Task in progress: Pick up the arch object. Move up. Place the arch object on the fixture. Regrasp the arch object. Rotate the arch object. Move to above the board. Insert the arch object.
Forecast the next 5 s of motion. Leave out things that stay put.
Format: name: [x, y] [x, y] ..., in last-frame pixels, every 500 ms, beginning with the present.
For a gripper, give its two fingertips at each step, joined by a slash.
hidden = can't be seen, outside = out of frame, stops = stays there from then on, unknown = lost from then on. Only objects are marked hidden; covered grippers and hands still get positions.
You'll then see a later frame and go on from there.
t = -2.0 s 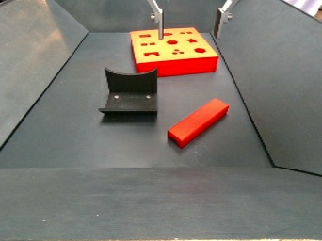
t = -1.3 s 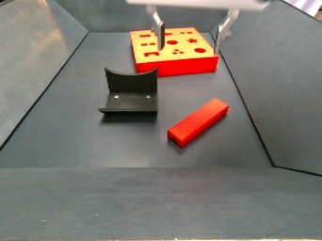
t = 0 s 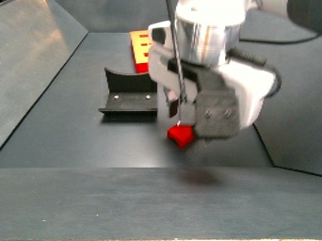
red arch block: [198, 123] [198, 123] [199, 123] [199, 122] [200, 119] [203, 109] [207, 91] [209, 67] [211, 42] [185, 17] [157, 2]
gripper: [173, 117]/[206, 138] [173, 124]/[203, 145] [179, 129]/[197, 142] [181, 129]/[195, 139] [182, 127]/[195, 137] [183, 116]/[197, 125] [184, 99]/[199, 109] [187, 74]/[204, 84] [190, 49]/[209, 58] [164, 25]/[183, 31] [145, 8]/[163, 11]

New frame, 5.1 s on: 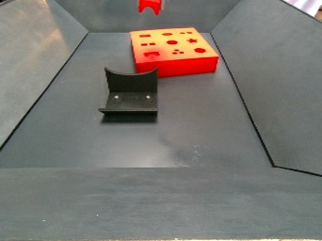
red arch block: [151, 0] [143, 6] [136, 12] [128, 18] [131, 43] [131, 69] [131, 75] stops
gripper: [142, 5]/[160, 9] [135, 4]/[152, 6] [126, 18]/[145, 19] [118, 30]/[139, 30] [122, 56]/[141, 56] [123, 84]/[140, 84] [121, 95]/[138, 95] [109, 89]/[146, 89] [104, 66]/[145, 66] [99, 31]/[141, 30] outside

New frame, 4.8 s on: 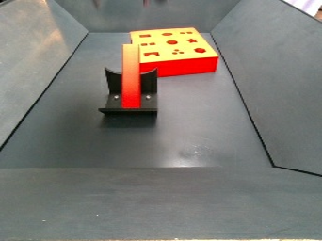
red arch block: [131, 76] [131, 76] [131, 76] [131, 76] [131, 76] [131, 76] [131, 76] [131, 76] [131, 76] [134, 74] [146, 61]
gripper: [98, 3]/[142, 1] outside outside outside outside outside outside [110, 25]/[149, 22] [113, 53]/[149, 50] [124, 64]/[140, 63] [135, 50]/[153, 48]

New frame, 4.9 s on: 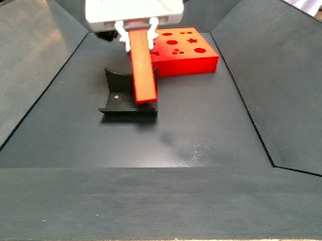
red arch block: [142, 66] [162, 42] [193, 27] [224, 13] [212, 19] [201, 26] [203, 24] [206, 23] stops
gripper: [132, 55]/[149, 53] [150, 28]/[170, 26] outside outside outside outside outside outside outside outside outside

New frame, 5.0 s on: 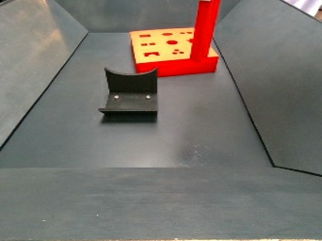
red arch block: [205, 23] [206, 22] [207, 21] [208, 21] [205, 45] [202, 62] [201, 67] stops
gripper: outside outside outside outside [215, 32]/[196, 33] [217, 58]/[185, 58] [223, 39]/[183, 38] [228, 23]/[186, 24] [224, 22]/[190, 28] [218, 20]/[196, 31] [212, 19]/[204, 32]

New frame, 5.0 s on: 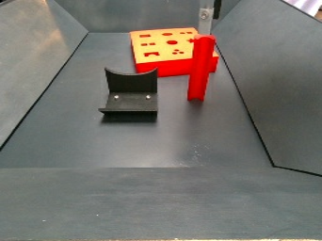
red arch block: [201, 67] [201, 67] [201, 67] [201, 67] [201, 67] [201, 67] [201, 67] [201, 67] [211, 59] [226, 41] [242, 20]
gripper: [212, 19]/[204, 32] [205, 18]/[212, 33] [198, 18]/[220, 33] [192, 19]/[226, 32] [188, 21]/[229, 30] [186, 23]/[230, 27] [187, 29]/[229, 29] [184, 55]/[223, 55] [201, 55]/[218, 55] [218, 26]/[238, 25] outside

